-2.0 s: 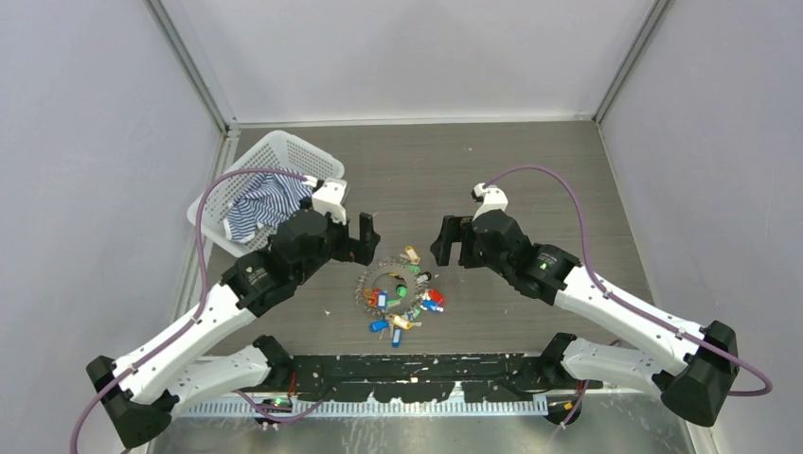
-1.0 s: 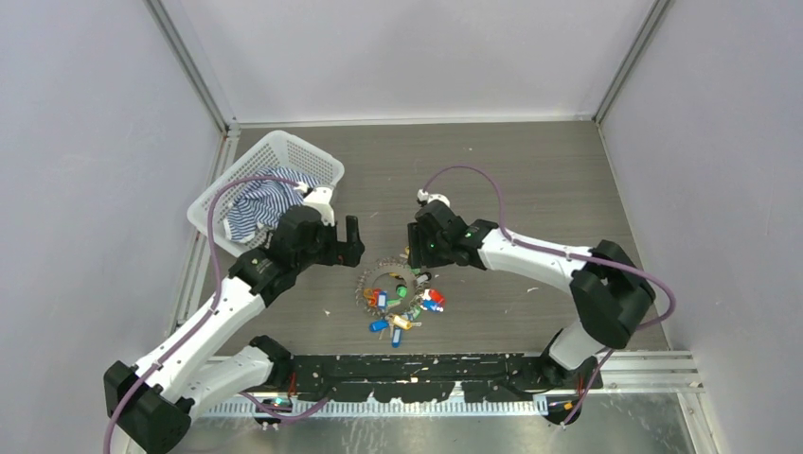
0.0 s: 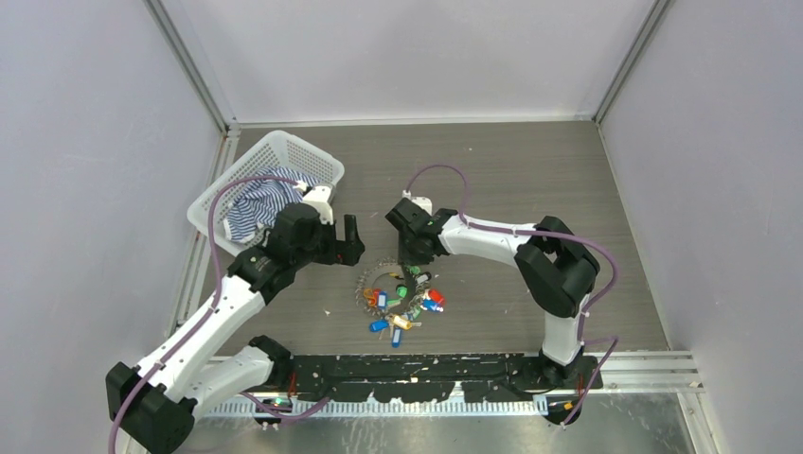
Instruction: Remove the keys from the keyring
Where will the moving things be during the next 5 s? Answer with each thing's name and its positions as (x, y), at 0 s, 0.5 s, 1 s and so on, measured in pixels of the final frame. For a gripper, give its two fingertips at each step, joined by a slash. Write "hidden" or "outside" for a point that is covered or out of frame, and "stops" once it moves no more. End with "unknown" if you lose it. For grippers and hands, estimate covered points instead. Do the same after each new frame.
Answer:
large metal keyring with colored key tags: (394, 292) (394, 292) (396, 293) (397, 293) (397, 293) (397, 293) (398, 295) (398, 291) (399, 278) stops
key with yellow tag: hidden hidden (414, 258) hidden (414, 258) (414, 258) hidden hidden (401, 237) (401, 239) (400, 244)
robot's left gripper: (330, 242)/(363, 246) (332, 242)/(364, 247) (347, 248)/(376, 251) (356, 257)/(382, 257) (359, 260)/(381, 259) (359, 260)/(381, 259) (359, 260)/(380, 259) (366, 256)/(382, 256) (373, 230)/(383, 234) (377, 231)/(395, 236) (383, 247)/(399, 237)
robot's right gripper: (405, 263)/(412, 263) (409, 260)/(410, 260) (417, 268)/(431, 268) (394, 297)/(407, 294) (414, 247)/(427, 246) (410, 261)/(426, 258) (415, 267)/(418, 266) (413, 254)/(413, 254) (407, 244)/(408, 244) (407, 253)/(407, 252) (402, 253)/(402, 253)

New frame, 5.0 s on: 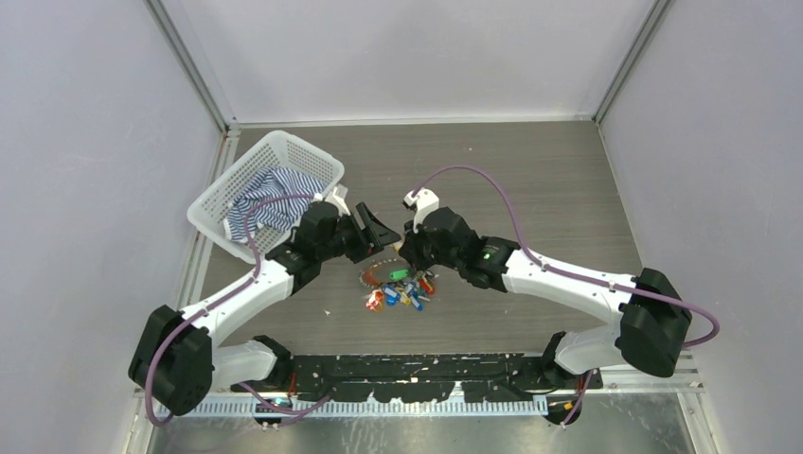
key with yellow tag: (400, 245) (398, 246) (397, 245) hidden (394, 232) (396, 231) (397, 231) (399, 232) (401, 230) (404, 228) (408, 228)
robot's left gripper: (384, 247)/(399, 236) (390, 249)/(400, 237) (399, 243)/(401, 240) (399, 244)/(400, 243) (402, 238)/(403, 237) (402, 238)/(403, 237) (404, 240)/(405, 239) (406, 240)/(406, 240) (408, 237)/(409, 237) (412, 237)/(413, 237) (416, 235)/(416, 235)
robot's right gripper: (402, 253)/(402, 253) (401, 250)/(401, 250) (398, 250)/(399, 250) (395, 258)/(411, 250) (414, 255)/(424, 251) (413, 256)/(427, 250) (406, 263)/(417, 254) (405, 248)/(410, 242) (405, 254)/(408, 250) (416, 257)/(420, 252) (412, 270)/(419, 262)

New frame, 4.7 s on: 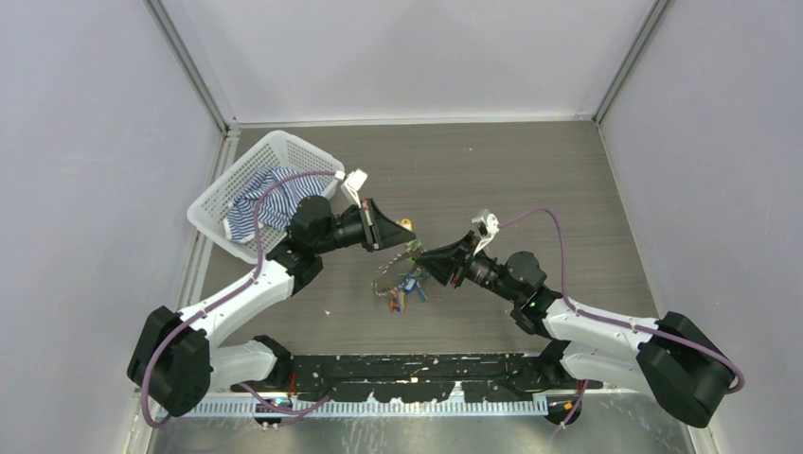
large metal keyring with colored key tags: (399, 276) (400, 276) (401, 276) (401, 276) (401, 274) (401, 273) (400, 273) (402, 274) (412, 275) (418, 277) (418, 279)
key with yellow tag: (406, 227) (409, 228) (409, 228) (409, 228) (408, 226) (413, 229) (419, 234) (424, 236) (424, 238) (418, 238) (413, 238)
robot's left gripper: (414, 235)/(415, 235) (417, 236)/(417, 236) (418, 237)/(418, 236) (417, 236)/(418, 236) (416, 234)/(417, 234) (419, 237)/(420, 238) (425, 244)/(426, 245) (430, 248)/(431, 248) (428, 246)/(429, 247) (425, 242)/(425, 243) (418, 248)/(418, 249)
robot's right gripper: (417, 260)/(422, 254) (414, 266)/(422, 257) (412, 260)/(422, 251) (410, 254)/(419, 247) (413, 248)/(413, 248) (416, 250)/(416, 250) (413, 252)/(413, 252) (415, 251)/(415, 251) (423, 244)/(423, 244) (423, 247)/(423, 247) (430, 250)/(439, 243)

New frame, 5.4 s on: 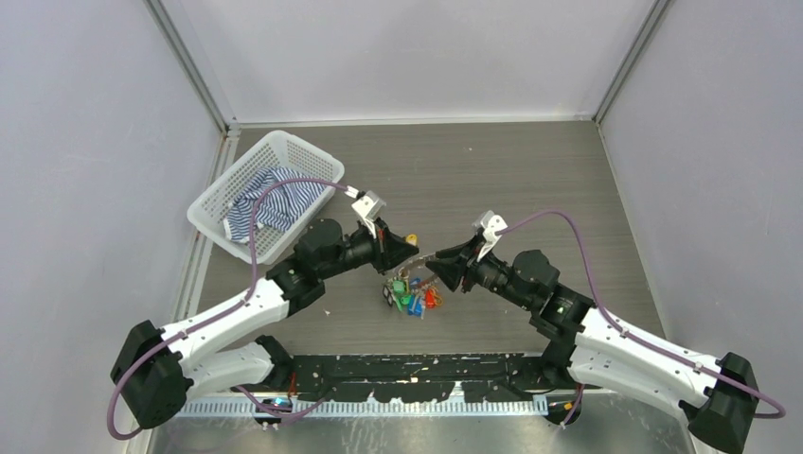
robot's right gripper: (427, 262)/(436, 253) (413, 270)/(422, 261) (411, 260)/(420, 252) (419, 263)/(430, 253) (411, 258)/(424, 247) (416, 253)/(419, 251) (419, 253)/(419, 253) (420, 254)/(420, 254) (421, 257)/(421, 257) stops

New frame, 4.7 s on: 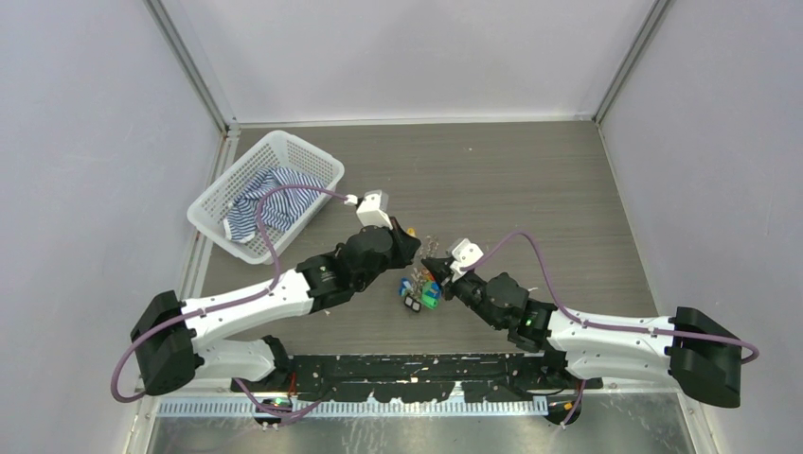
robot's right gripper: (424, 259)/(424, 259) (426, 259)/(426, 258) (426, 259)/(427, 259) (426, 259)/(426, 259) (426, 259)/(426, 259) (422, 258)/(422, 257) (420, 255)/(420, 255) (423, 251)/(423, 251) (427, 250)/(428, 249) (433, 254)/(436, 252) (431, 256)/(445, 247)

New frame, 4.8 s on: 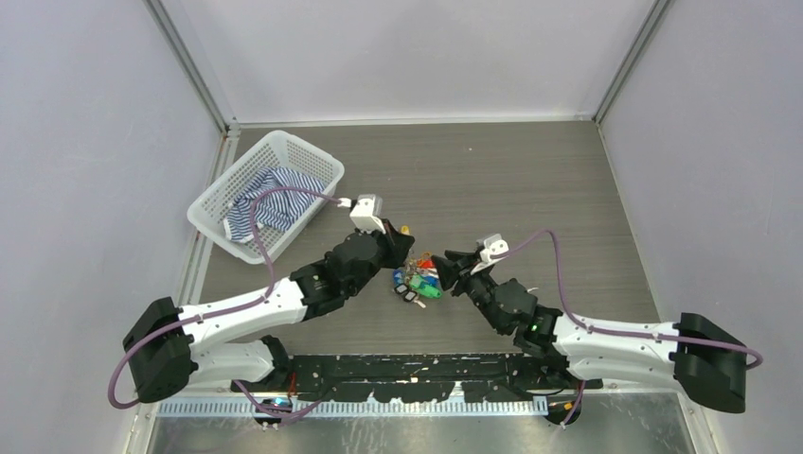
key with yellow tag: (405, 232) (411, 238) (417, 243) (419, 247) (420, 250) (420, 250) (417, 247) (412, 245) stops
robot's left gripper: (411, 237)/(412, 237) (418, 246)/(419, 246) (422, 249)/(423, 250) (424, 253)/(425, 253) (425, 256)/(426, 256) (425, 256)/(426, 257) (420, 250)/(421, 251) stops
robot's right gripper: (434, 256)/(446, 250) (416, 276)/(431, 260) (415, 272)/(424, 259) (416, 270)/(426, 255) (417, 273)/(422, 263) (419, 270)/(420, 269) (419, 268)/(419, 267) (421, 265)/(421, 265) stops

